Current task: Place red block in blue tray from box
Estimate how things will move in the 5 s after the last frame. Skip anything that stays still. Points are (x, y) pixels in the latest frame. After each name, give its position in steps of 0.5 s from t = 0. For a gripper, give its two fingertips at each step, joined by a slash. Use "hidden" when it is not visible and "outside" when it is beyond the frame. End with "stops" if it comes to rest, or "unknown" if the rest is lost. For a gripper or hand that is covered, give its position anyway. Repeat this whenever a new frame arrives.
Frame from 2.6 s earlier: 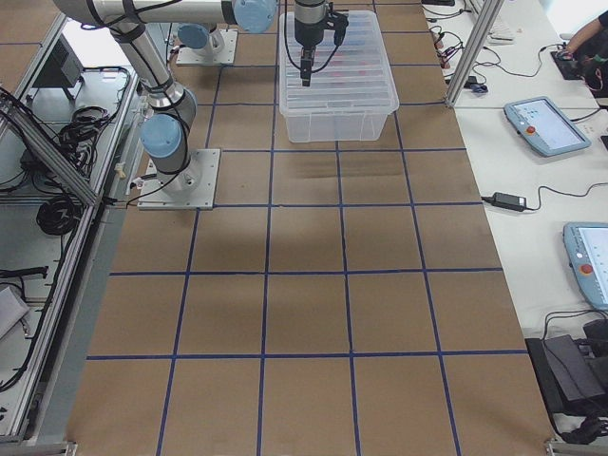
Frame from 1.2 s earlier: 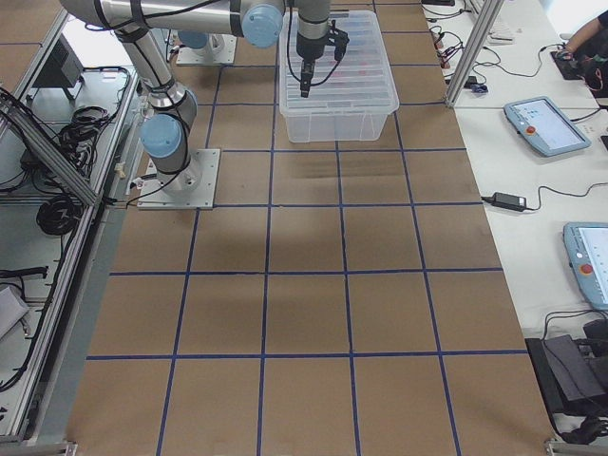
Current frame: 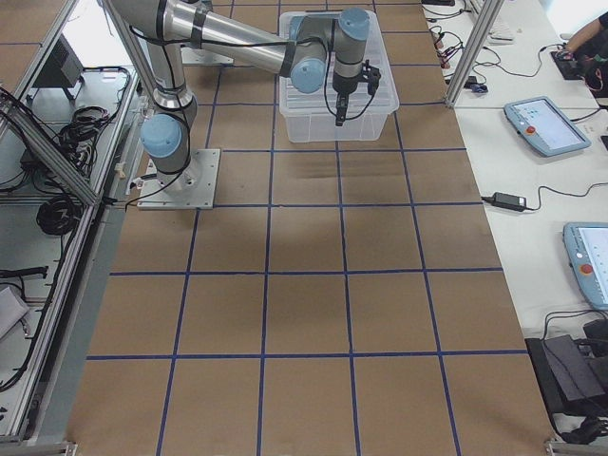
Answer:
clear plastic box lid: (335, 60) (336, 63) (337, 66) (338, 71) (339, 81) (340, 90) (340, 96) stops
robot's left gripper: outside outside outside outside outside outside/(335, 8) (339, 14)/(342, 26) (334, 29)/(339, 41) (330, 43)/(335, 55) (334, 49)/(338, 61) (337, 52)/(342, 64)
robot's right gripper: (341, 105)/(339, 125) (342, 109)/(340, 128) (345, 114)/(343, 133) (347, 124)/(347, 143) (349, 135)/(350, 155) (349, 149)/(352, 170) (350, 154)/(354, 176) (350, 157)/(354, 179) (350, 157)/(353, 179) (349, 144)/(352, 165) (341, 124)/(343, 146)

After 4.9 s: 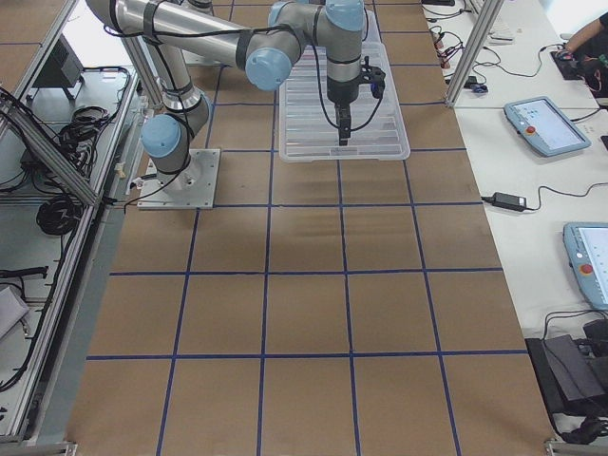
robot's left gripper: (337, 52)/(341, 64) (337, 56)/(341, 64) (339, 52)/(341, 57) (339, 33)/(340, 38) outside/(342, 4) outside (336, 11)/(335, 15) (332, 23)/(331, 27) (334, 11)/(333, 20) outside/(335, 1) outside
robot's right gripper: (342, 125)/(344, 146) (336, 125)/(338, 147) (333, 126)/(335, 148) (332, 126)/(334, 148) (332, 126)/(334, 148) (332, 129)/(335, 151) (333, 133)/(336, 155) (334, 137)/(336, 159) (334, 146)/(336, 168) (340, 162)/(342, 185) (340, 168)/(342, 191)

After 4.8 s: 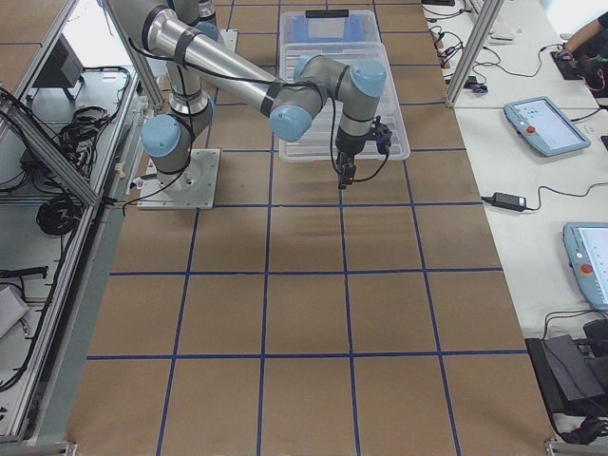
clear plastic box lid: (340, 100) (340, 98) (340, 95) (339, 87) (339, 79) (337, 70) (336, 62) stops
robot's right gripper: (340, 166)/(342, 189) (338, 169)/(340, 192) (336, 162)/(337, 185) (335, 153)/(336, 175) (337, 142)/(336, 164) (338, 128)/(336, 148) (336, 116)/(334, 134) (337, 112)/(335, 131) (336, 87)/(333, 106) (321, 73)/(318, 92) (314, 66)/(312, 85)

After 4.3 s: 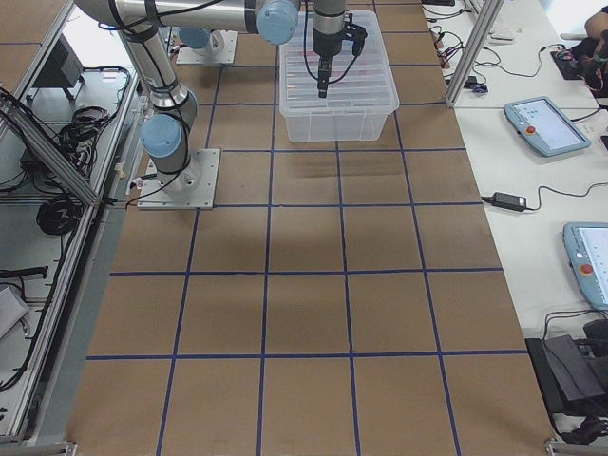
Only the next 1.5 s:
robot's right gripper: (326, 78)/(323, 97) (317, 69)/(314, 87) (314, 65)/(311, 84) (313, 64)/(311, 83)

